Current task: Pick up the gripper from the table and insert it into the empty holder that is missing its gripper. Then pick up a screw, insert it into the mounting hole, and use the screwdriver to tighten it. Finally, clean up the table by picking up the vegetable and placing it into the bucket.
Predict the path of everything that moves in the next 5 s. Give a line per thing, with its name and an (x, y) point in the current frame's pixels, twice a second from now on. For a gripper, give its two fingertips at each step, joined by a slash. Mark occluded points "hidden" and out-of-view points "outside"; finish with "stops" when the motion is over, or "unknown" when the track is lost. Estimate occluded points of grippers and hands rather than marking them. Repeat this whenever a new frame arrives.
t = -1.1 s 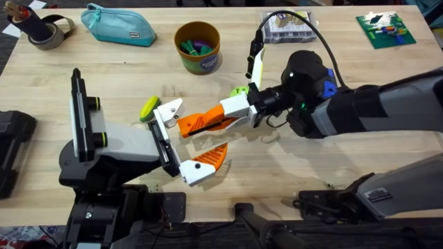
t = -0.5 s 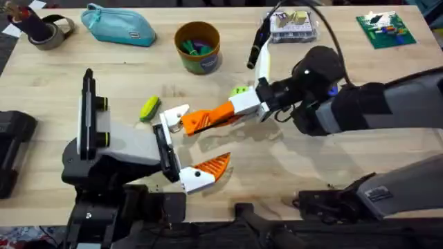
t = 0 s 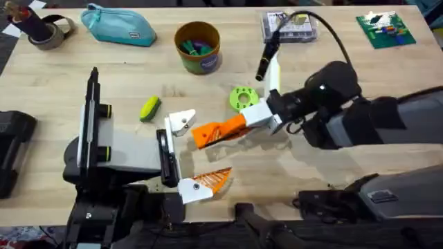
orange gripper finger: (212, 134) (214, 133) (212, 133) (210, 129) (208, 128) (206, 129) (200, 126) (195, 122) stops
robot's right gripper: (223, 133)/(223, 133) (229, 132)/(229, 132) (221, 134)/(221, 134) (219, 131)/(219, 131) (217, 130)/(217, 130) (214, 131)/(214, 131) (210, 126)/(210, 126) (202, 124)/(202, 124) (203, 122)/(203, 122) stops

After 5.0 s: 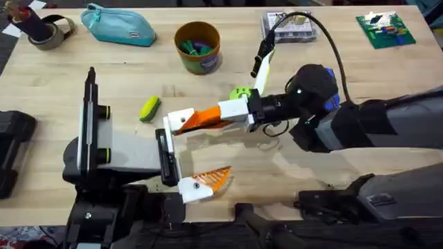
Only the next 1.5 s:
robot's right gripper: (201, 121)/(201, 122) (197, 114)/(202, 126) (213, 80)/(216, 95) (222, 49)/(242, 59)

